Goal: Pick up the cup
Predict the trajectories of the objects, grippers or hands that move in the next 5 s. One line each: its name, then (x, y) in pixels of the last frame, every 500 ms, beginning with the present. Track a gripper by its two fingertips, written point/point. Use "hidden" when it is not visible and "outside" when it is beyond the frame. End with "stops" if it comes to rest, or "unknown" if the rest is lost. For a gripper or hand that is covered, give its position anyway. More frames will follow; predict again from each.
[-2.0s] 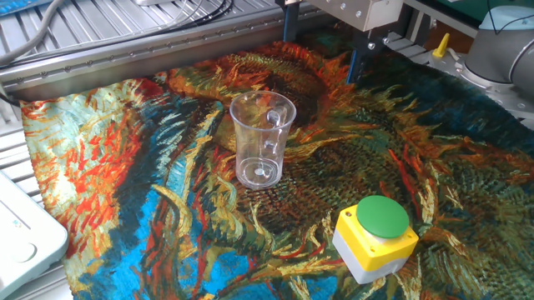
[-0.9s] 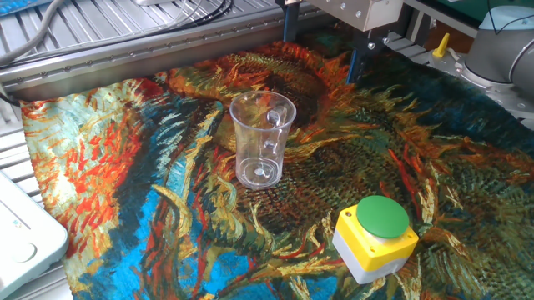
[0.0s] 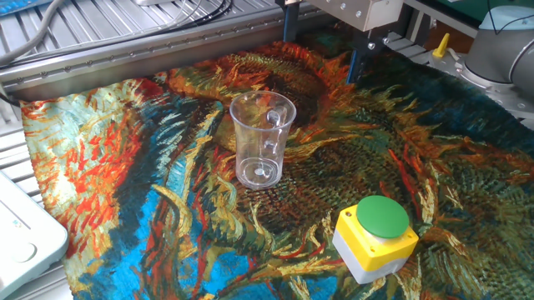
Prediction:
gripper: (354, 74)/(292, 36) (322, 56)/(318, 53) (320, 58)/(316, 55) (319, 58)/(315, 55) (320, 59)/(316, 56) (318, 57)/(314, 54) (316, 55)/(312, 52) (318, 55)/(314, 52) (317, 55)/(313, 53) stops

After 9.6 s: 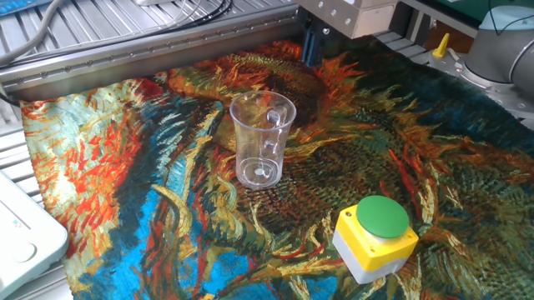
gripper: (314, 58)/(310, 55) (312, 56)/(308, 53) (302, 66)/(298, 64) (278, 86)/(274, 83) (274, 87)/(271, 84) (268, 79)/(265, 77) (264, 83)/(261, 80) (269, 80)/(266, 78) (259, 83)/(256, 80) (236, 102)/(233, 100) (251, 95)/(248, 93)

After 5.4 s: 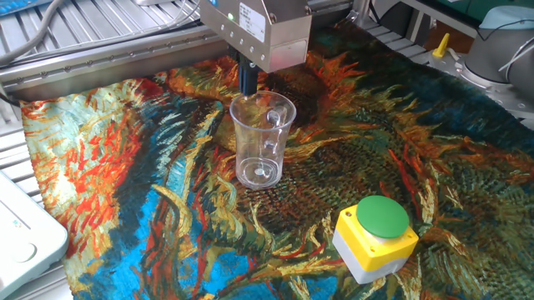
gripper: (250, 89)/(248, 87) (258, 86)/(249, 78) (267, 90)/(247, 75) (280, 94)/(247, 71) (281, 101)/(241, 71) (279, 115)/(239, 84) (288, 124)/(237, 86) (285, 125)/(234, 87) (276, 126)/(236, 96) (273, 129)/(234, 99) (279, 136)/(231, 98)

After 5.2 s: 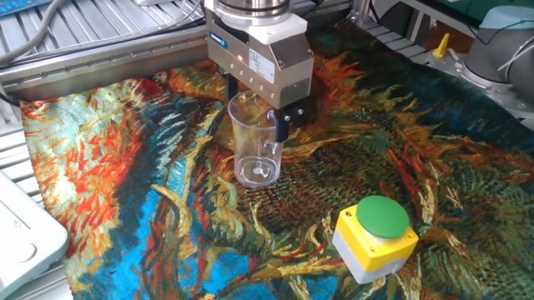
clear plastic cup: (259, 138) (258, 138) (258, 138) (256, 137) (255, 136) (255, 134) (255, 119) (256, 101) (261, 86) (268, 72) (276, 65)
gripper: (282, 136)/(234, 98) (278, 132)/(241, 101) (277, 133)/(240, 102) (277, 132)/(240, 101) (276, 131)/(240, 99) (277, 126)/(241, 95) (279, 112)/(241, 82) (277, 83)/(245, 63) (284, 64)/(251, 45) (293, 48)/(258, 29) (301, 40)/(266, 22)

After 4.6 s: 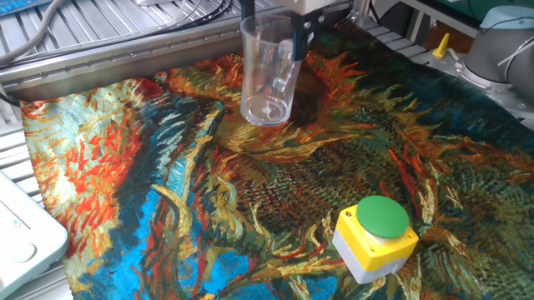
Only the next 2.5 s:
clear plastic cup: (270, 69) (277, 63) (282, 61) (283, 66) (290, 75) (296, 78)
gripper: (293, 48)/(258, 29) (301, 40)/(266, 22) (307, 38)/(272, 20) (307, 46)/(272, 27) (314, 60)/(280, 40) (319, 61)/(286, 43)

